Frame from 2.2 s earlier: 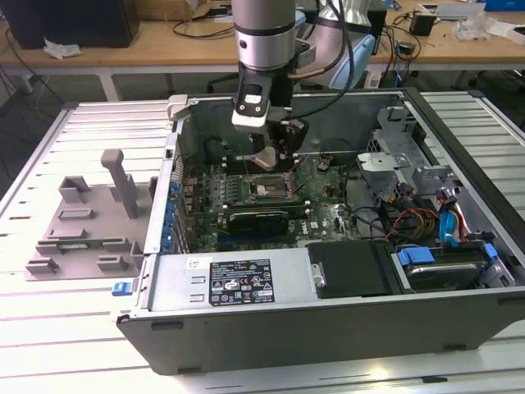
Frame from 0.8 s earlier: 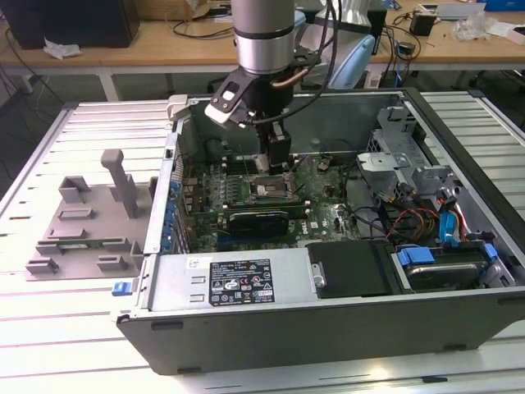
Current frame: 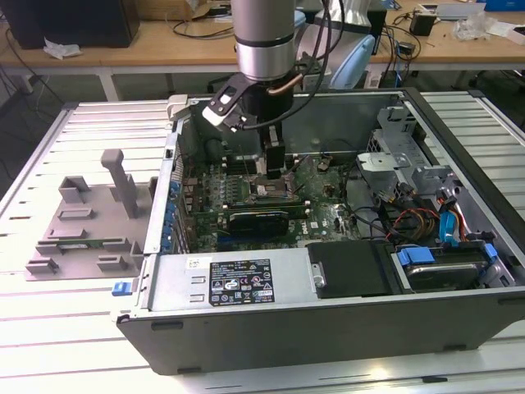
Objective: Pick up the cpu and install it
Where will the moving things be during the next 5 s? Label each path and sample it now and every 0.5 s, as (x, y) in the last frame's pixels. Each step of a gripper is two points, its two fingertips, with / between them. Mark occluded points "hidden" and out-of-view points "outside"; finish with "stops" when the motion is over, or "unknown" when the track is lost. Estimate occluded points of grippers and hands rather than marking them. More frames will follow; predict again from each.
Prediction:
square silver CPU: (266, 167) (266, 171) (266, 174) (266, 178) (266, 182) stops
gripper: (273, 179)/(270, 162) (274, 183)/(270, 166) (273, 187)/(270, 171) (273, 192)/(270, 176) (271, 192)/(269, 176) (271, 195)/(268, 179) stops

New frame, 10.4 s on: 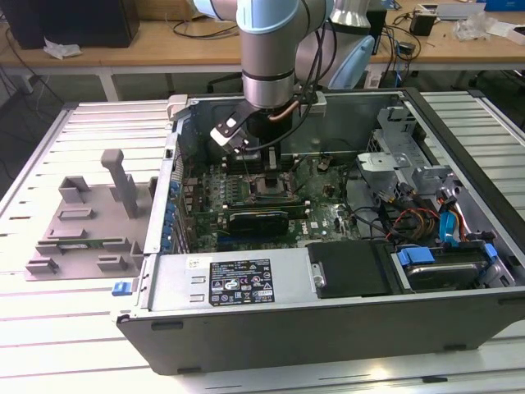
gripper: (271, 187)/(270, 182) (271, 184)/(271, 184) (271, 186)/(271, 186) (271, 187)/(271, 187) (271, 185)/(271, 185) (271, 178)/(271, 178) (272, 168)/(272, 168) stops

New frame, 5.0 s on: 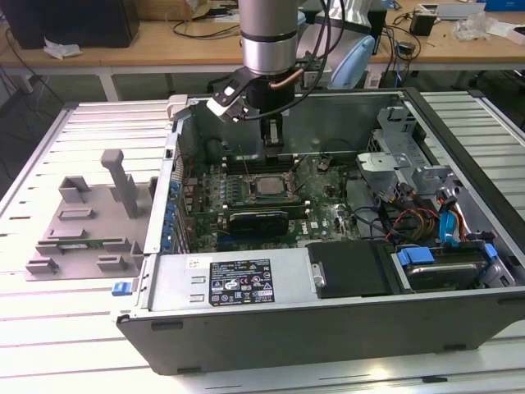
gripper: (272, 164)/(272, 164) (272, 159)/(272, 159) (276, 159)/(276, 159) (287, 159)/(287, 159) (294, 159)/(294, 158) (301, 158)/(301, 158) (305, 158)/(304, 158) (310, 158)/(310, 158) (314, 158)/(314, 158) (317, 158)/(317, 158) (323, 161)/(323, 161)

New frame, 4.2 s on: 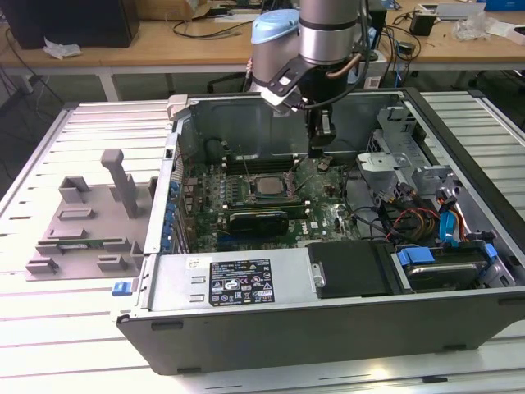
metal CPU socket retention frame: (300, 174) (300, 174) (300, 174) (300, 174) (300, 174) (300, 174) (299, 174) (296, 172) (293, 171) (289, 171) (280, 173)
gripper: (315, 158)/(315, 158) (320, 159)/(320, 158) (323, 164)/(323, 163) (321, 168)/(321, 168) (320, 168)/(320, 168) (319, 168)/(319, 168) (314, 168)/(314, 168) (307, 168)/(307, 168) (304, 168)/(304, 168) (300, 168)/(300, 168) (296, 168)/(295, 168)

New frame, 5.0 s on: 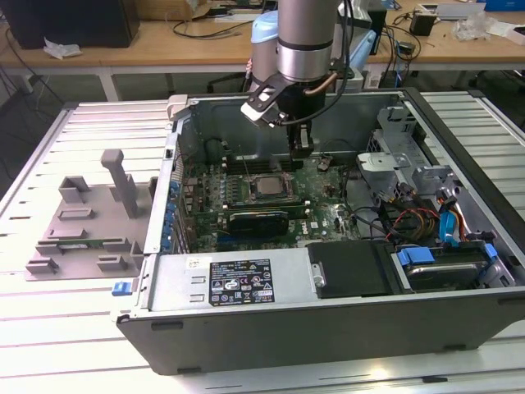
metal CPU socket retention frame: (280, 173) (274, 183) (272, 186) stops
gripper: (296, 168)/(295, 168) (293, 169)/(293, 168) (293, 169)/(293, 168) (289, 169)/(289, 168) (280, 169)/(280, 169) stops

